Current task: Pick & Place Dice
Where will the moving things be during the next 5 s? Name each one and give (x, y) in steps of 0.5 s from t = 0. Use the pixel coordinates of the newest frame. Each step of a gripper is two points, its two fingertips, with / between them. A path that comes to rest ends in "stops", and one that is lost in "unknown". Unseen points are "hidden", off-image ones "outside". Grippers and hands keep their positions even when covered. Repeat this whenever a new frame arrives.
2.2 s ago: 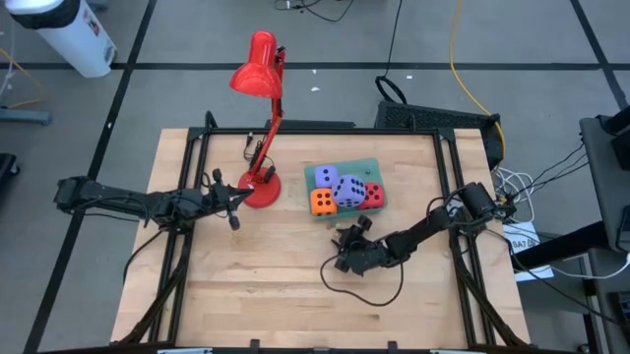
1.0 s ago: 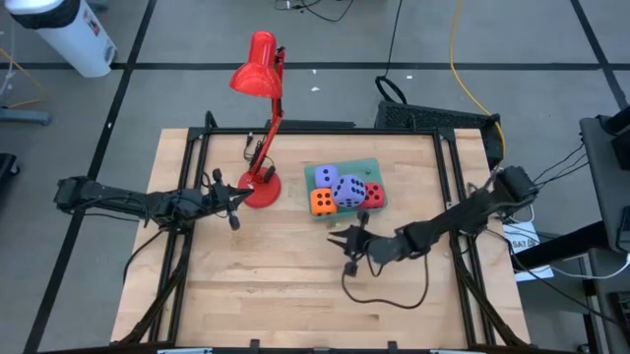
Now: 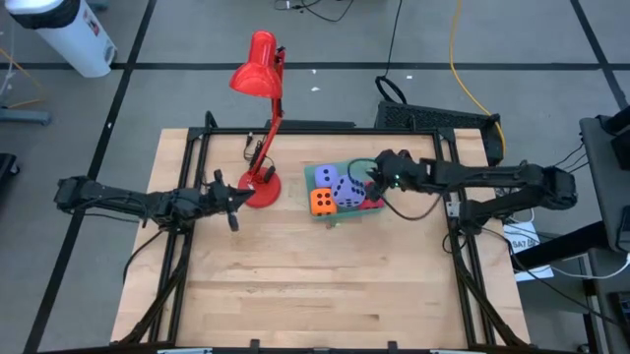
robot's left gripper: (255, 191)/(255, 193) (257, 200)/(257, 202) (258, 201)/(258, 202) (258, 203)/(258, 204) (258, 204)/(258, 206) (258, 206)/(258, 207) (268, 227)/(268, 227) (303, 234)/(303, 234) (316, 223)/(316, 223) (315, 211)/(315, 212) (320, 221)/(320, 225)
robot's right gripper: (368, 170)/(370, 168) (368, 170)/(370, 169) (366, 173)/(369, 170) (364, 171)/(372, 163) (380, 166)/(383, 159) (383, 199)/(383, 199) (377, 220)/(377, 219) (376, 220)/(376, 220) (376, 218)/(376, 218) (376, 213)/(376, 213) (376, 213)/(376, 213)

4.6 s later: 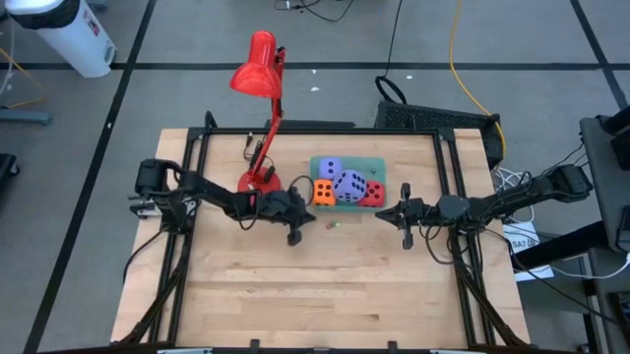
tiny pink die: (328, 226) (328, 226) (328, 226) (328, 226) (328, 226) (328, 227) hidden (294, 219) (288, 213) (301, 192) hidden
robot's left gripper: (316, 219)/(316, 220) (320, 222)/(320, 229) (326, 225)/(326, 236) (328, 221)/(328, 232) (328, 223)/(328, 233) (329, 225)/(329, 231) (325, 233)/(324, 235) (305, 224)/(305, 226) (279, 215)/(279, 218) (305, 181)/(306, 183) (321, 171)/(321, 173)

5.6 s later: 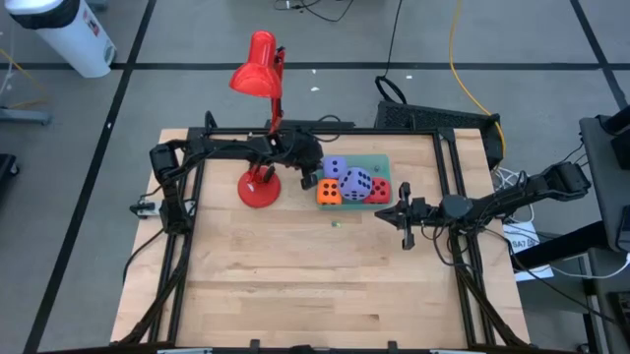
robot's left gripper: (320, 164)/(320, 167) (319, 156)/(322, 170) (312, 151)/(316, 171) (267, 178)/(267, 179) (232, 191)/(232, 191) (237, 208)/(237, 208) (240, 207)/(240, 208) stops
robot's right gripper: (375, 212)/(375, 212) (376, 212)/(376, 212) (375, 213)/(375, 213) (378, 209)/(378, 209) (377, 208)/(377, 208) (377, 205)/(377, 205) (378, 199)/(378, 199) (370, 186)/(370, 186) (365, 186)/(365, 186) (354, 198)/(355, 197) (340, 227)/(342, 217)

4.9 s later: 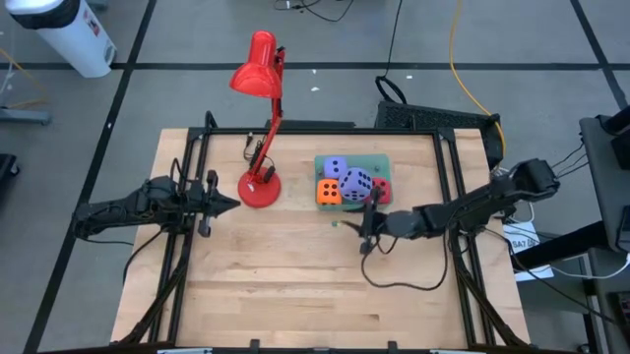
tiny pale green die: (339, 224) (339, 224) (339, 224) (339, 224) (339, 224) (339, 225) (340, 227) (339, 228) (338, 229) (339, 218) (359, 175)
robot's right gripper: (342, 218)/(343, 210) (336, 232)/(337, 222) (335, 232)/(337, 221) (338, 229)/(340, 218) (338, 233)/(338, 223) (339, 230)/(340, 220) (337, 232)/(338, 222) (338, 233)/(338, 227) (337, 232)/(337, 229) (333, 224)/(334, 221) (358, 176)/(360, 173)

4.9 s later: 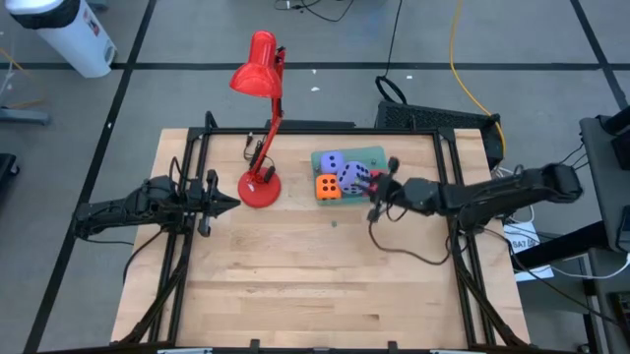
tiny pale green die: (355, 180) (374, 155) hidden hidden (375, 156) stops
robot's left gripper: (240, 202)/(240, 204) (240, 202)/(240, 204) (240, 202)/(240, 204) (241, 202)/(240, 204) (241, 203)/(241, 204) (241, 203)/(241, 205) (241, 204)/(241, 205) (252, 212)/(252, 212) (299, 232)/(299, 232) (332, 230)/(331, 234) (337, 219)/(336, 235)
robot's right gripper: (354, 182)/(355, 179) (372, 154)/(374, 152) (372, 156)/(375, 154) (368, 157)/(377, 150) (366, 177)/(367, 171) (380, 210)/(379, 209) (394, 203)/(394, 203) (393, 191)/(393, 191) (391, 188)/(391, 188) stops

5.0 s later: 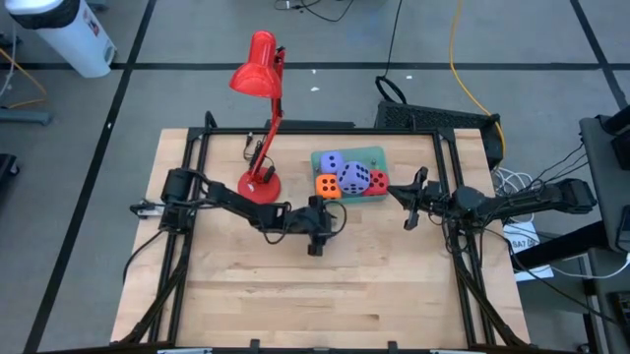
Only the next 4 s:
tiny teal die: (334, 224) (334, 224) (334, 224) (336, 226) (335, 227) (321, 232) (275, 217) (266, 206) (269, 197)
robot's left gripper: (337, 219)/(336, 235) (333, 218)/(333, 231) (334, 218)/(334, 230) (333, 225)/(332, 235) (329, 228)/(329, 232) (323, 232)/(323, 235) (277, 217)/(276, 220) (251, 208)/(251, 211) (256, 200)/(257, 202)

